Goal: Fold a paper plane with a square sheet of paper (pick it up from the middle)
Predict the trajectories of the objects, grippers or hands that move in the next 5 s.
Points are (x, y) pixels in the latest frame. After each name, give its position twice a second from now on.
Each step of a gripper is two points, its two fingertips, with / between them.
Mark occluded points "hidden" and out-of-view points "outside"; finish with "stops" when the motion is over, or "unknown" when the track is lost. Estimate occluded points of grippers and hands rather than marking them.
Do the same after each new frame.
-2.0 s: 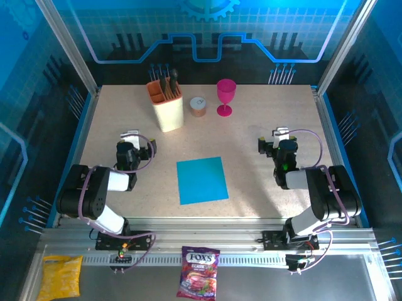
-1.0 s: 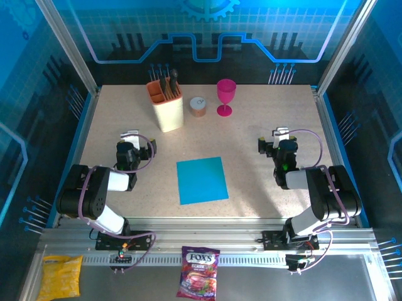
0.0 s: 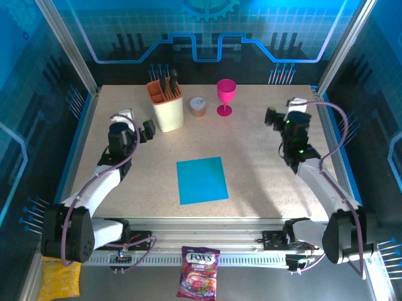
robot's left gripper: (126, 125)/(148, 121) (172, 151)/(194, 148) (188, 163)/(210, 160) (191, 167)/(212, 165) (190, 178)/(210, 175) (190, 180)/(210, 178) (192, 179)/(210, 177) (191, 180)/(209, 178) (192, 181)/(209, 179) (190, 180)/(207, 179) (190, 181)/(210, 178)
robot's right gripper: (274, 110)/(298, 114) (245, 149)/(266, 150) (250, 165)/(273, 166) (251, 170)/(273, 171) (245, 174)/(267, 175) stops

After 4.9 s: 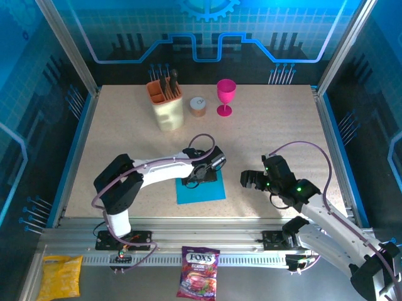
blue square paper sheet: (200, 181) (200, 181) (199, 180) (201, 178) (220, 170) (222, 172) (217, 174) (212, 173) stops
robot's left gripper: (189, 179)/(208, 176) (190, 185)/(209, 181) (190, 186)/(207, 183) (192, 184)/(202, 183) (214, 170)/(221, 169) (213, 177)/(220, 176) (202, 178)/(215, 176) (193, 176)/(208, 176) stops
robot's right gripper: (245, 176)/(265, 178) (244, 175)/(264, 177) (244, 175)/(265, 177) (245, 175)/(265, 177) (245, 174)/(266, 177) (245, 176)/(266, 179) (241, 177)/(260, 180) (235, 176)/(253, 179) (226, 170)/(240, 173) (226, 168)/(230, 170) (222, 166)/(225, 167)

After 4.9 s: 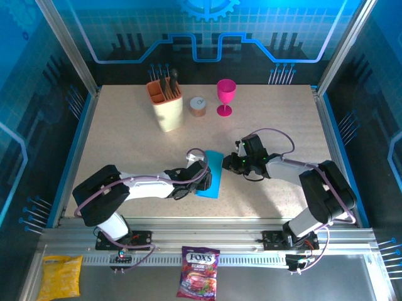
robot's left gripper: (192, 175)/(206, 177) (191, 175)/(206, 177) (191, 175)/(206, 178) (191, 166)/(208, 168) (192, 168)/(207, 172) (189, 171)/(204, 175) stops
robot's right gripper: (222, 165)/(225, 166) (218, 165)/(221, 166) (217, 168)/(218, 168) (217, 168)/(218, 169) (216, 168)/(218, 169) (213, 165)/(215, 165) (218, 156)/(220, 156) (225, 160)/(227, 160) (227, 161)/(229, 162) (227, 161)/(229, 162) (221, 163)/(223, 164)

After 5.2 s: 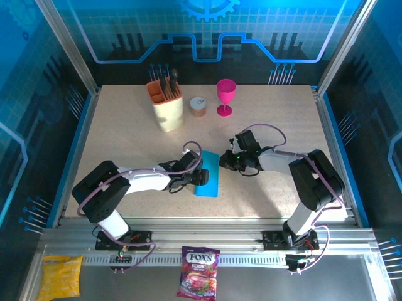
robot's left gripper: (188, 172)/(204, 175) (188, 173)/(204, 175) (189, 173)/(204, 175) (189, 173)/(204, 175) (189, 172)/(204, 175) (189, 173)/(205, 175) (189, 172)/(205, 176) (190, 172)/(205, 176) (189, 172)/(205, 176) (190, 172)/(205, 176) (197, 162)/(204, 163)
robot's right gripper: (220, 164)/(221, 165) (220, 163)/(222, 164) (221, 163)/(223, 163) (221, 163)/(223, 163) (220, 162)/(221, 162) (216, 163)/(218, 164) (222, 160)/(224, 161) (221, 161)/(223, 162) (213, 168)/(215, 168) stops

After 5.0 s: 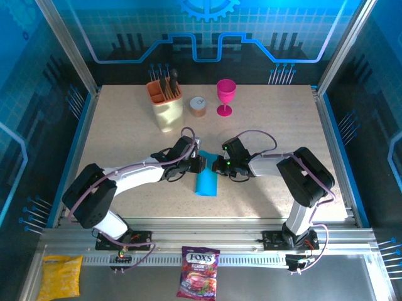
robot's left gripper: (198, 162)/(203, 163) (203, 167)/(204, 167) (202, 170)/(203, 170) (200, 172)/(202, 172) (202, 158)/(202, 158) (199, 162)/(199, 162) (201, 149)/(201, 149) (197, 153)/(198, 153) (200, 157)/(200, 157) (198, 183)/(198, 183) (198, 179)/(199, 179)

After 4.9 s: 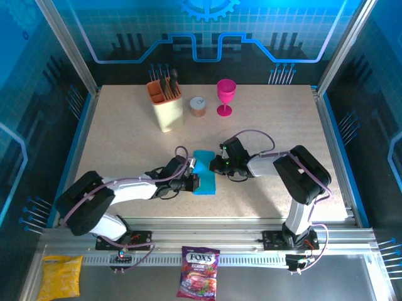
robot's left gripper: (198, 182)/(198, 182) (198, 184)/(199, 184) (199, 190)/(199, 190) (199, 176)/(200, 176) (199, 160)/(200, 160) stops
robot's right gripper: (211, 169)/(211, 169) (211, 168)/(211, 169) (211, 168)/(211, 169) (211, 168)/(211, 169) (211, 169)/(211, 169) (211, 169)/(211, 169) (211, 169)/(211, 169) (213, 171)/(213, 171) (197, 175)/(197, 175) (191, 179)/(191, 179) (191, 182)/(192, 182)

